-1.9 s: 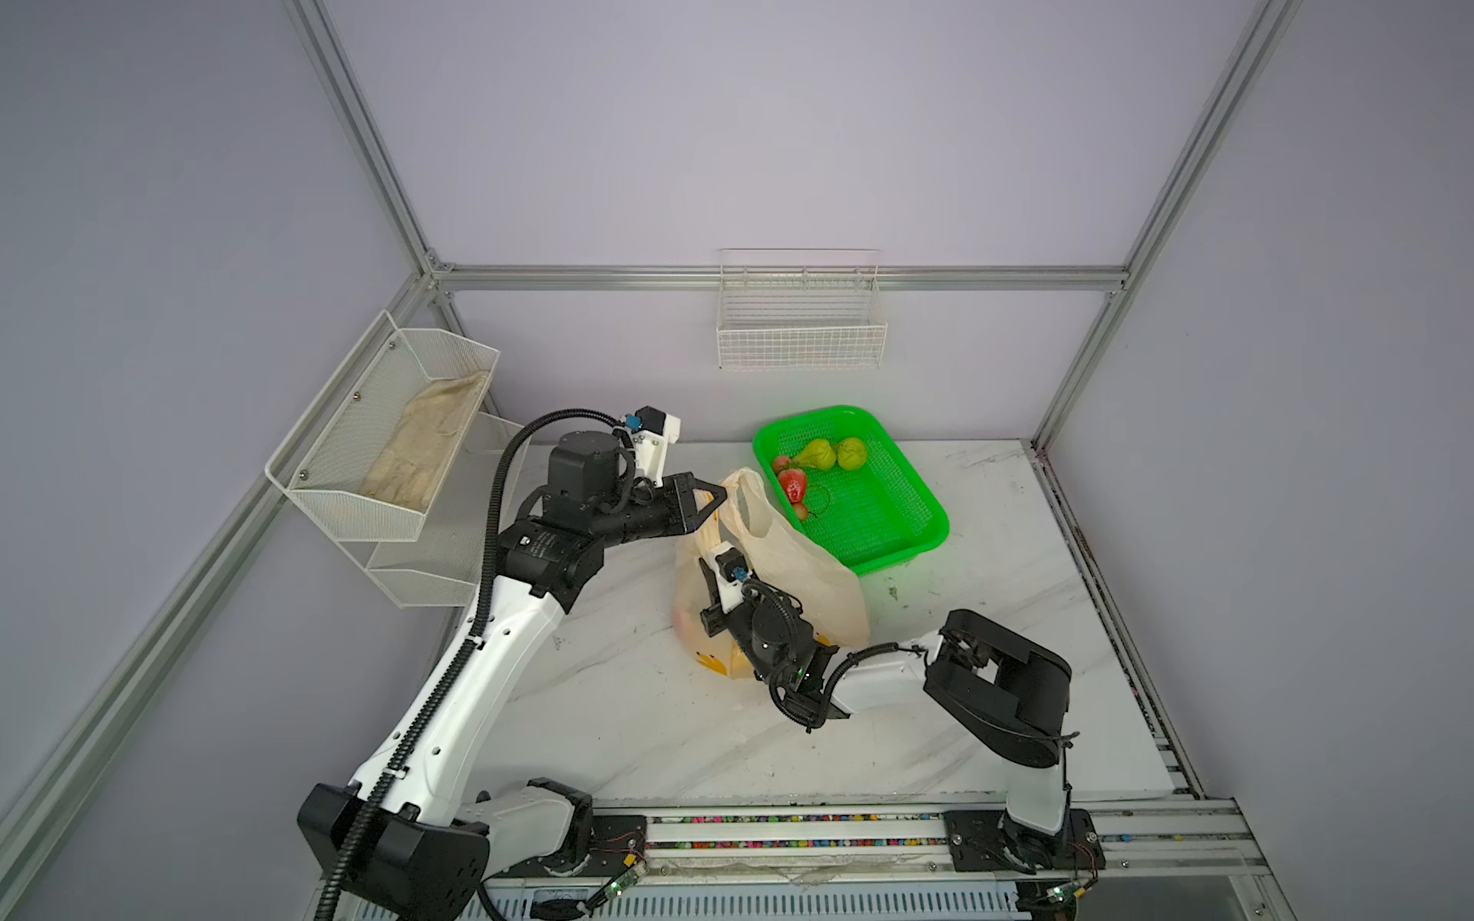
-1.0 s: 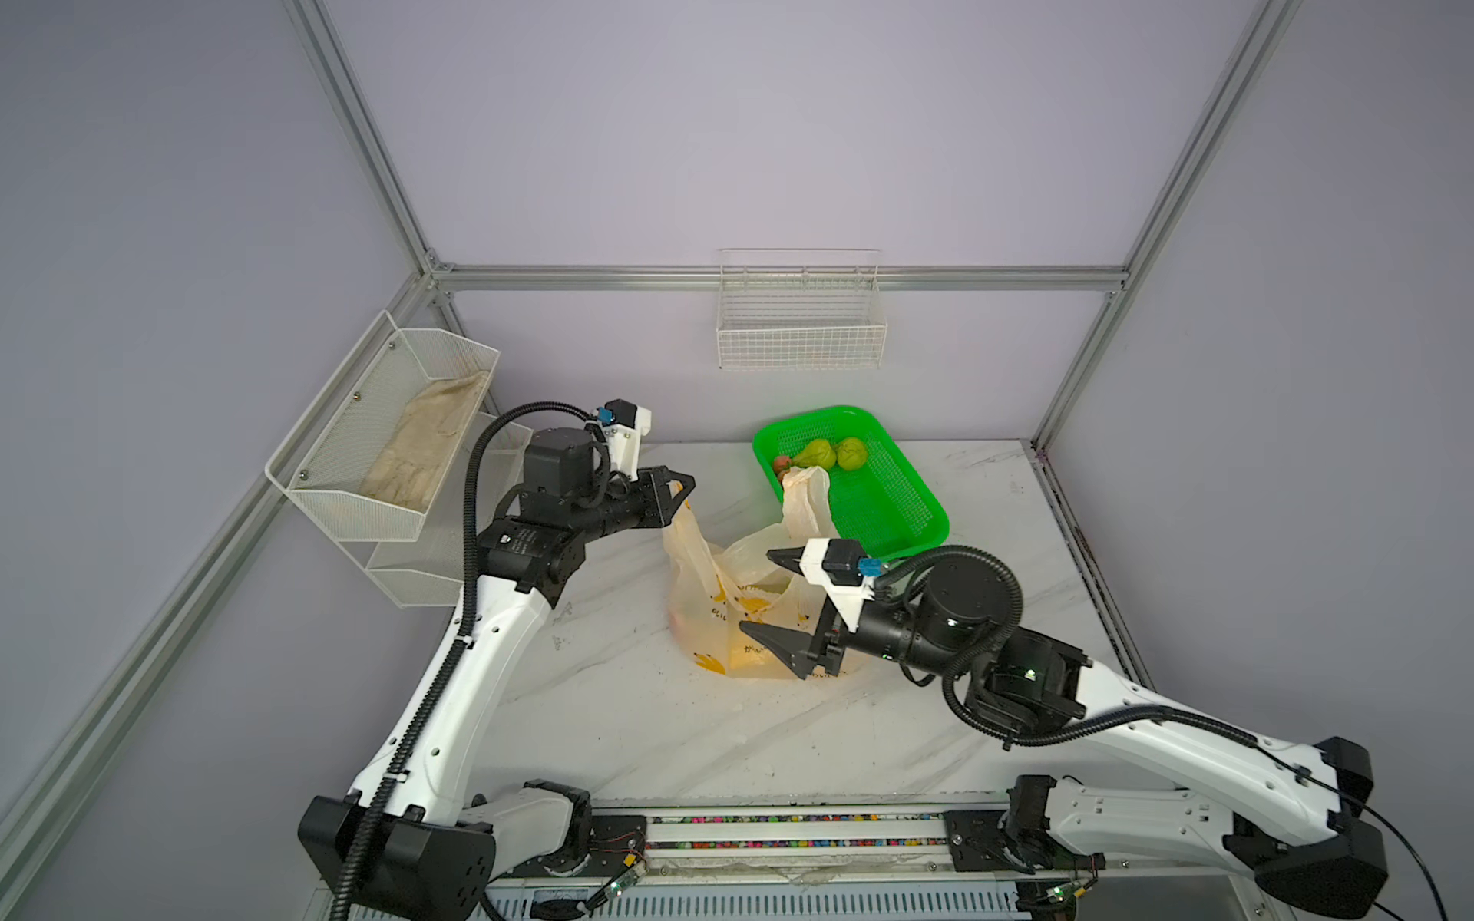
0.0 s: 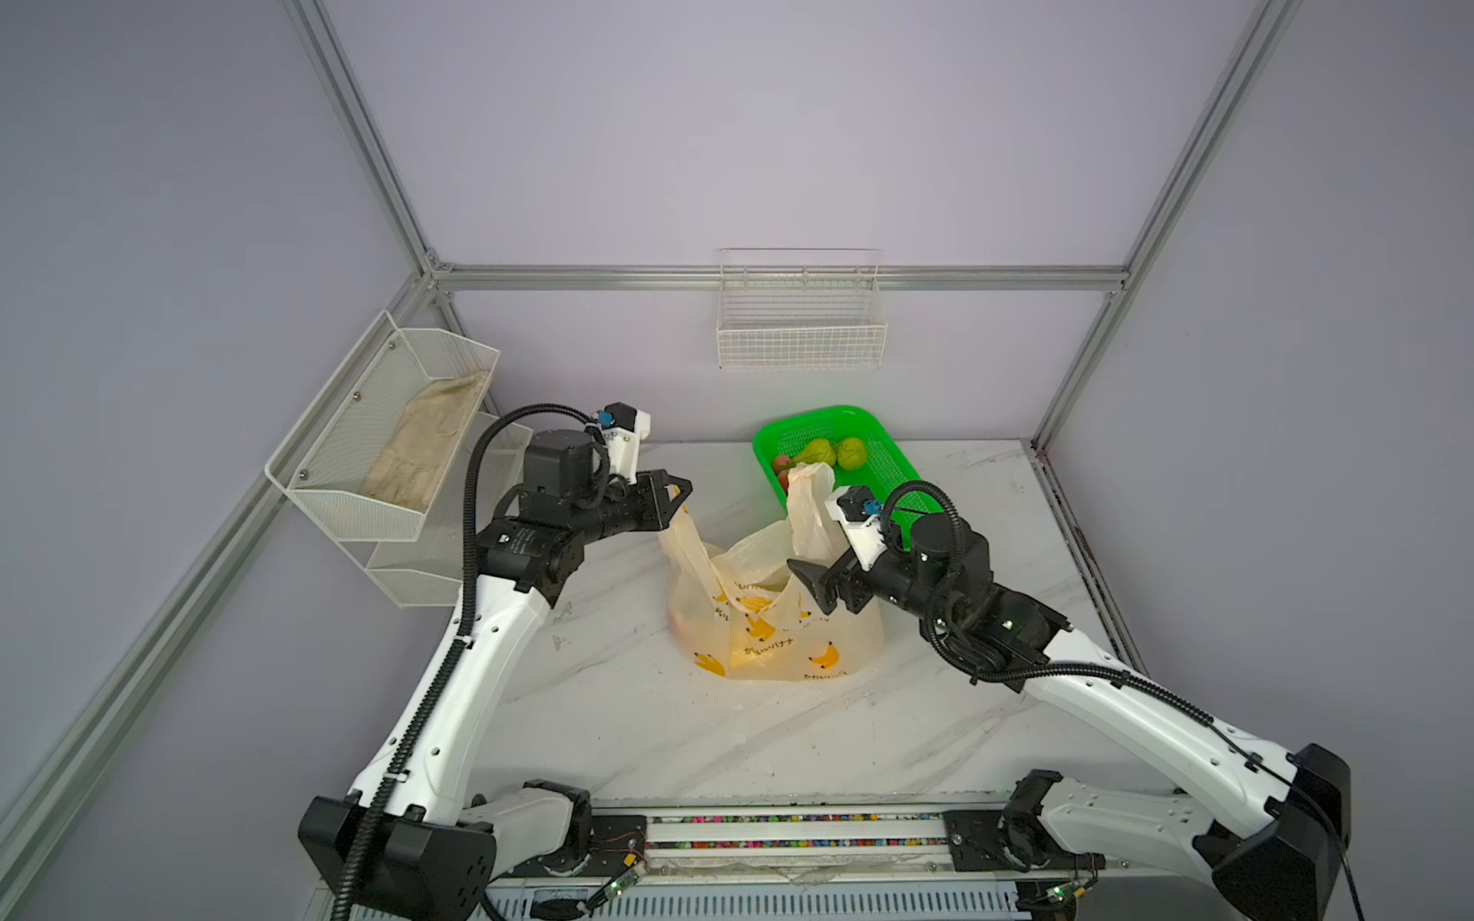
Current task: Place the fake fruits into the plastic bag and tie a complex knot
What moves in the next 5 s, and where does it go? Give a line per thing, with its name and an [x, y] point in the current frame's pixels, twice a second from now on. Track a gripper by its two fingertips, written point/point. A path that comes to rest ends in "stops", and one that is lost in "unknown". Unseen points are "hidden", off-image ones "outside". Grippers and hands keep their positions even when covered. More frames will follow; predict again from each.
robot's left gripper: [689, 486]/[691, 486] [663, 482]/[685, 482] [696, 439]/[748, 467] [777, 467]/[816, 491] [807, 476]/[810, 478] [804, 475]/[805, 475] [807, 480]/[808, 481] [804, 485]/[805, 485] [800, 494]/[801, 494] [795, 490]/[796, 491] [756, 462]/[790, 480]
robot's right gripper: [791, 560]/[836, 517] [809, 539]/[816, 531] [804, 532]/[806, 529] [801, 532]/[803, 530] [799, 536]/[810, 525] [786, 530]/[828, 485] [760, 516]/[789, 481] [776, 498]/[780, 494] [782, 520]/[794, 511] [787, 523]/[796, 516] [786, 539]/[787, 539]

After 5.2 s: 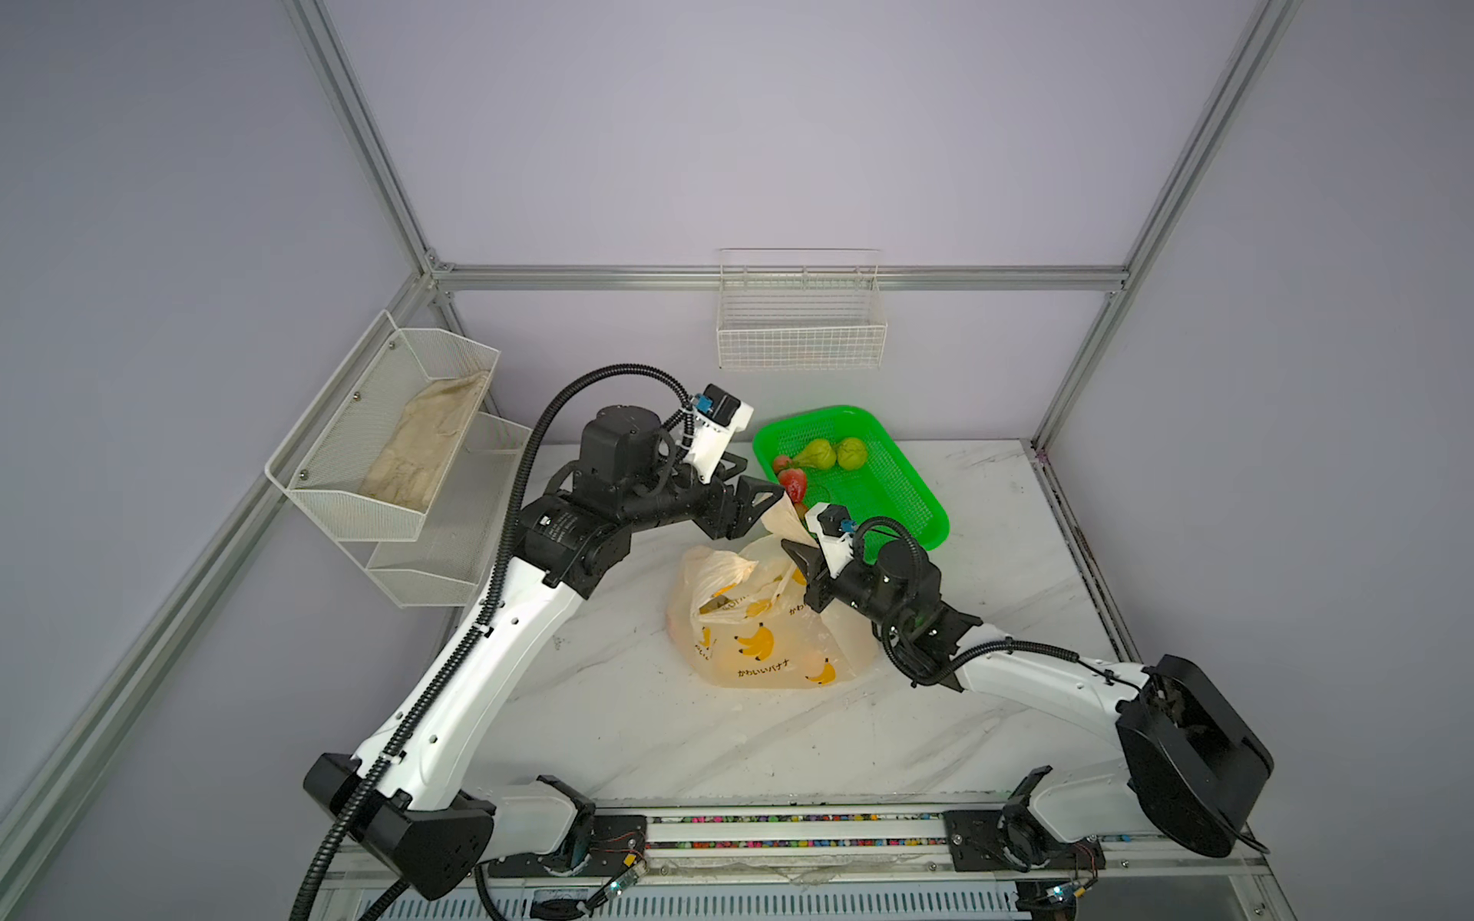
robot's left gripper: [748, 464]/[781, 490] [758, 483]/[782, 519] [793, 500]/[807, 523] [803, 489]/[810, 501] [809, 482]/[816, 491] [805, 476]/[806, 477] [806, 482]/[807, 482] [801, 491]/[802, 491] [800, 481]/[801, 481] [801, 478]/[802, 478] [793, 490]/[794, 490]
robot's right gripper: [783, 543]/[784, 542] [781, 541]/[782, 540] [780, 542]/[781, 542] [779, 540]/[779, 539] [778, 539]/[779, 538] [773, 538]/[811, 513] [782, 504]/[809, 494] [792, 526]/[809, 520] [770, 516]/[821, 497] [784, 495]/[817, 493] [803, 518]/[818, 517]

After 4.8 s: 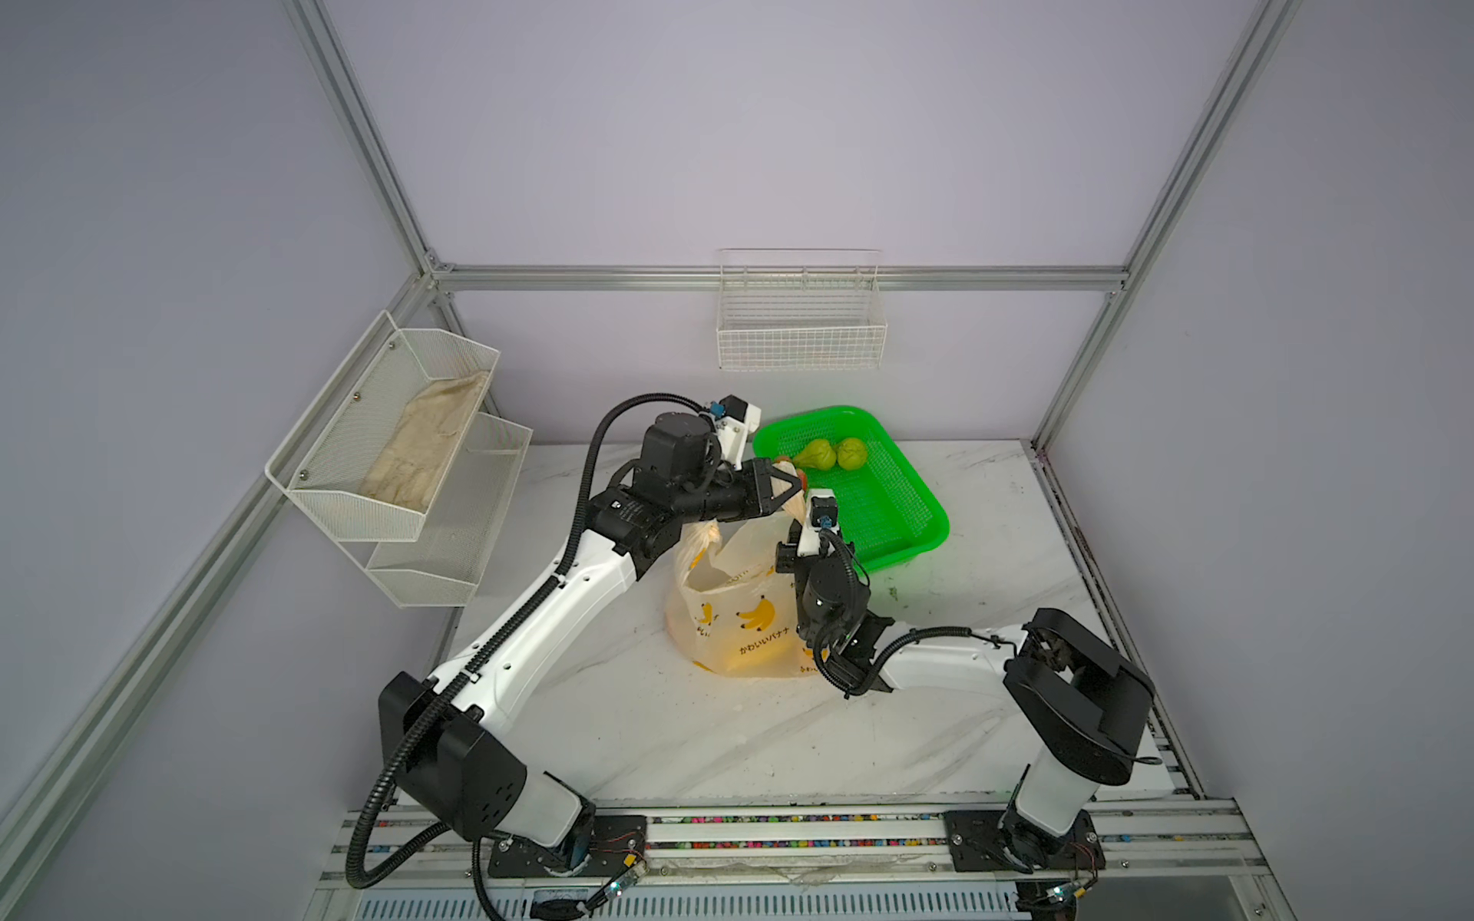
robot's left gripper: [798, 483]/[799, 482] [786, 482]/[789, 482] [703, 426]/[742, 437] [664, 510]/[705, 563] [678, 519]/[705, 566] [703, 496]/[718, 537] [720, 506]/[727, 529] [719, 507]/[727, 532] [692, 516]/[712, 573] [681, 530]/[697, 574] [719, 524]/[727, 565]
robot's right gripper: [801, 502]/[818, 502] [798, 519]/[800, 519] stops

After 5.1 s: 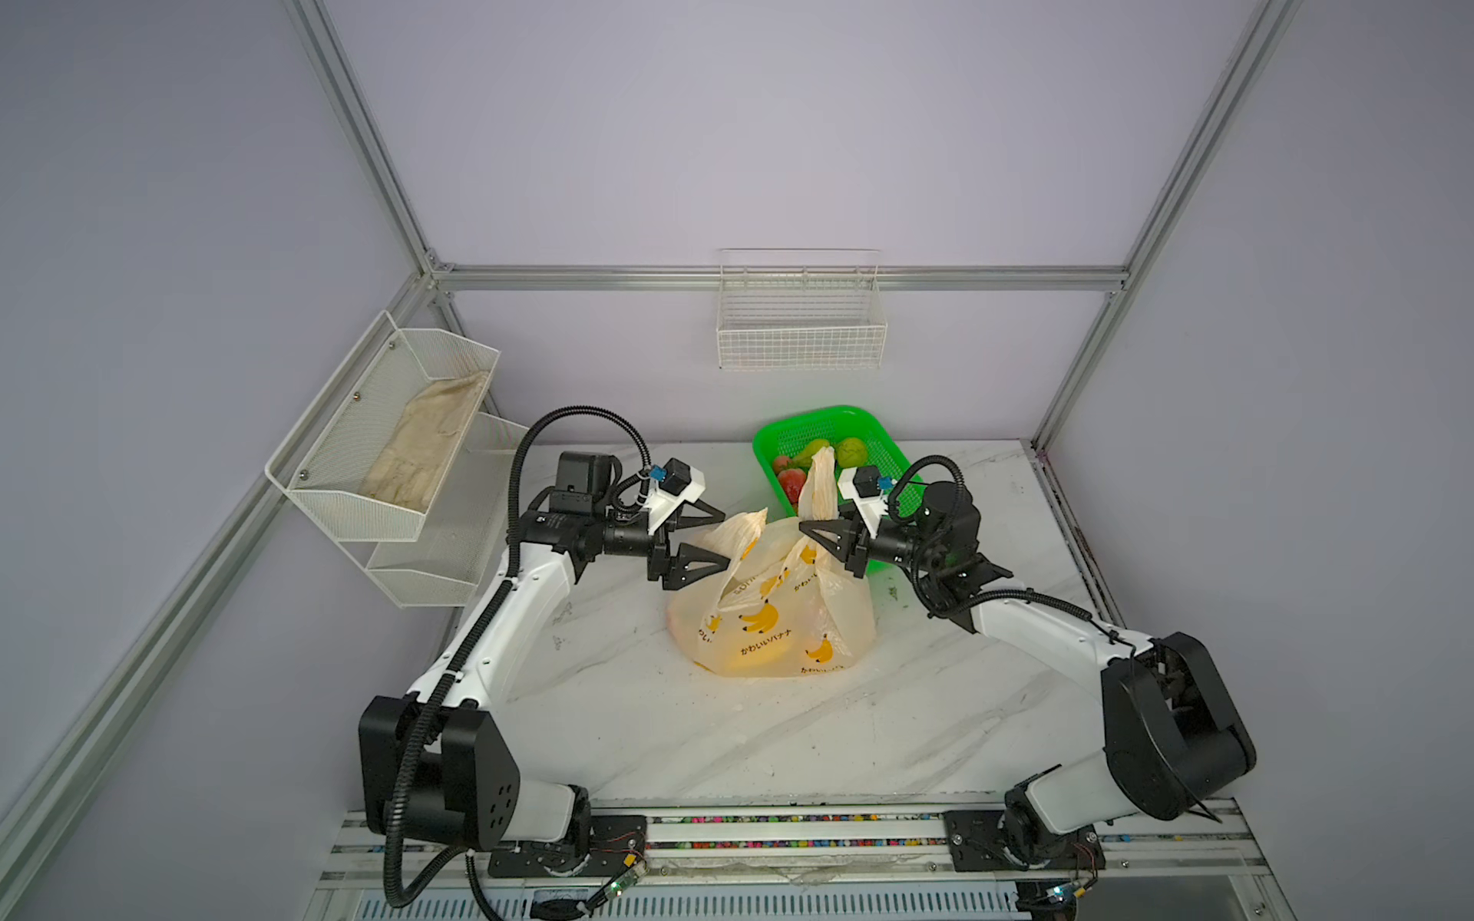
robot's left gripper: [724, 517]/[731, 561] [759, 528]/[759, 560] [767, 545]/[767, 546] [772, 543]/[772, 544] [780, 542]/[780, 543] [779, 536]/[779, 537] [784, 526]/[783, 528] [789, 515]/[789, 516] stops
robot's right gripper: [800, 526]/[803, 519] [800, 523]/[803, 517] [801, 525]/[804, 519] [797, 545]/[803, 527] [807, 548]/[819, 511] [811, 546]/[825, 499] [822, 536]/[834, 492] [822, 525]/[832, 481] [822, 535]/[831, 499] [820, 531]/[830, 492] [796, 534]/[802, 495]

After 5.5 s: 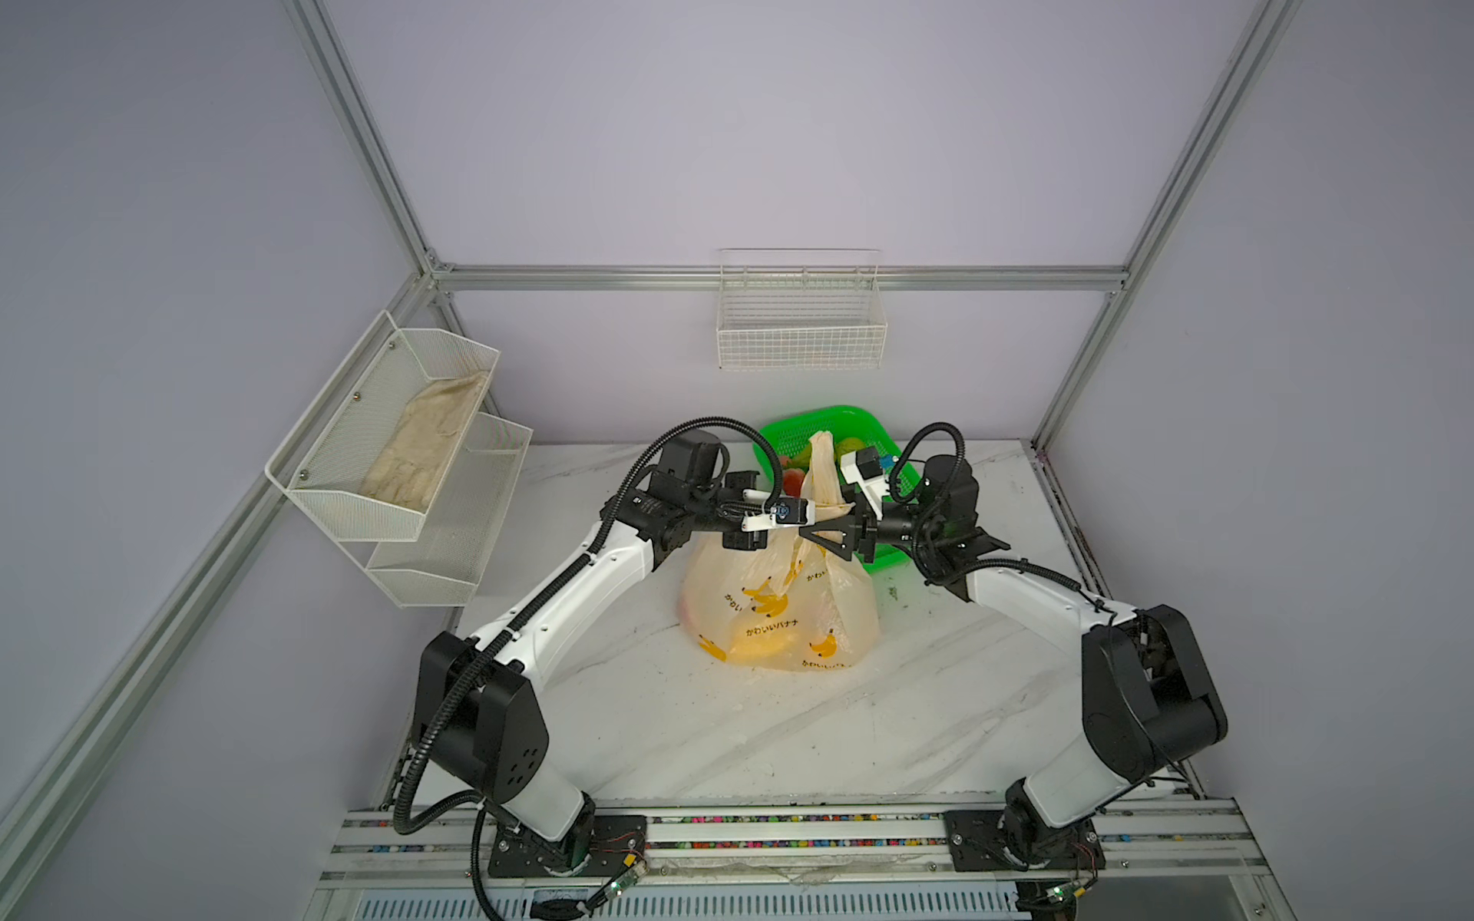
robot's left gripper: [797, 511]/[797, 513] [801, 510]/[801, 511] [800, 509]/[800, 510] [800, 509]/[800, 511] [801, 510]/[801, 511] [803, 512]/[803, 513] [804, 515]/[804, 516] [774, 474]/[780, 518] [784, 471]/[800, 524] [815, 462]/[823, 500] [813, 480]/[813, 481]

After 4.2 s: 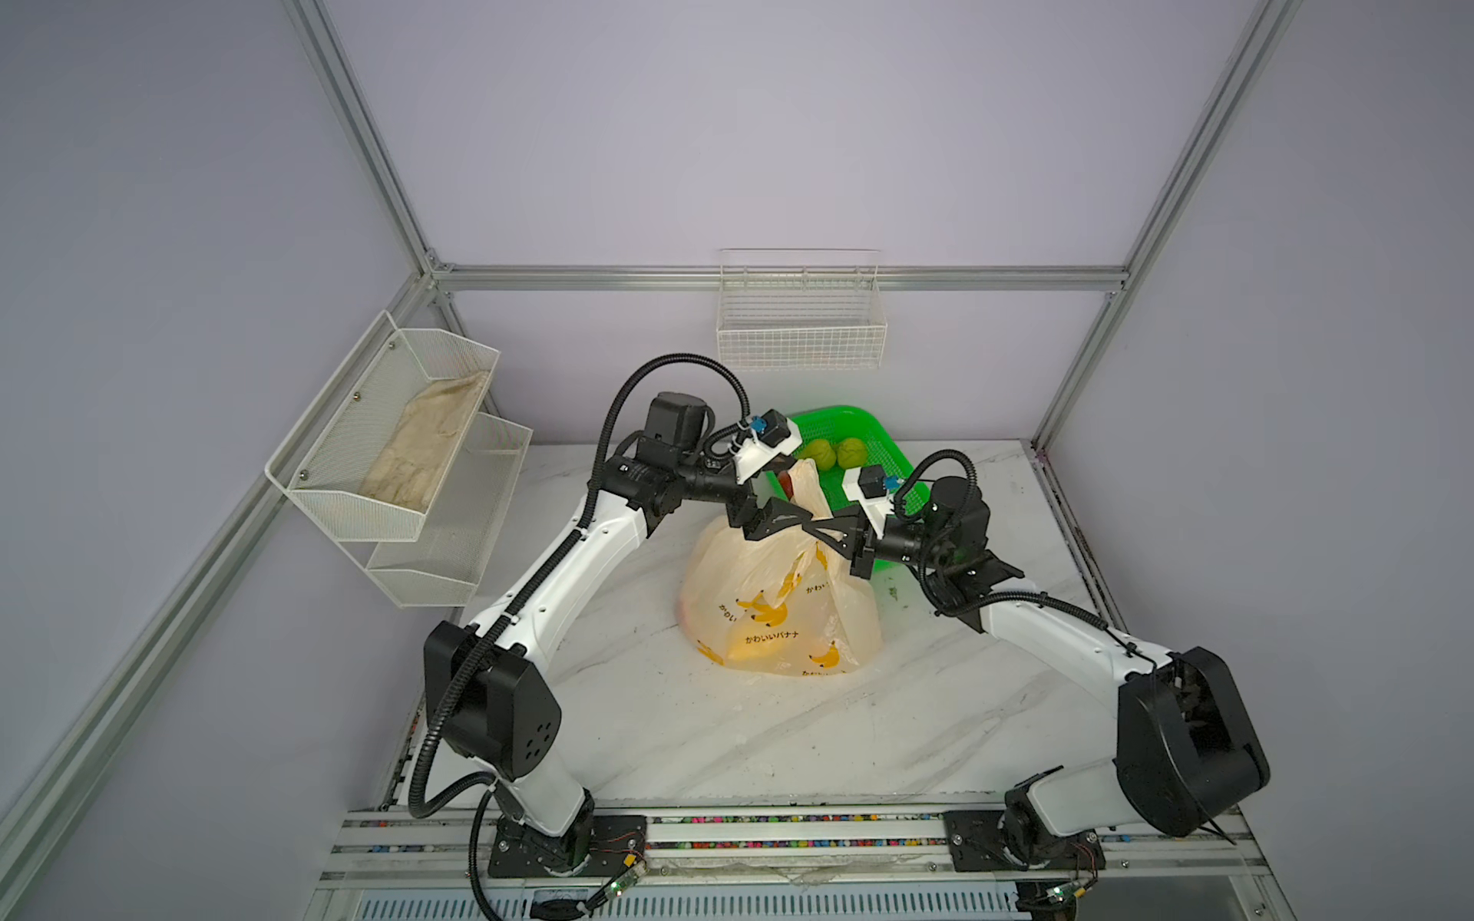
robot's left gripper: [797, 464]/[811, 514] [818, 472]/[822, 493] [796, 499]/[796, 500] [783, 501]/[784, 502] [776, 508]/[777, 509] [786, 513]/[786, 514] [777, 512]/[777, 513] [775, 512]/[777, 513] [792, 518]/[793, 519] [807, 530]/[808, 531] [801, 538]/[831, 572]
robot's right gripper: [803, 525]/[803, 524] [803, 529]/[803, 528] [800, 524]/[801, 523] [798, 524]/[799, 523] [797, 523]/[800, 520] [798, 515]/[801, 513] [794, 518]/[800, 514] [794, 507]/[800, 504] [795, 493]/[798, 493] stops

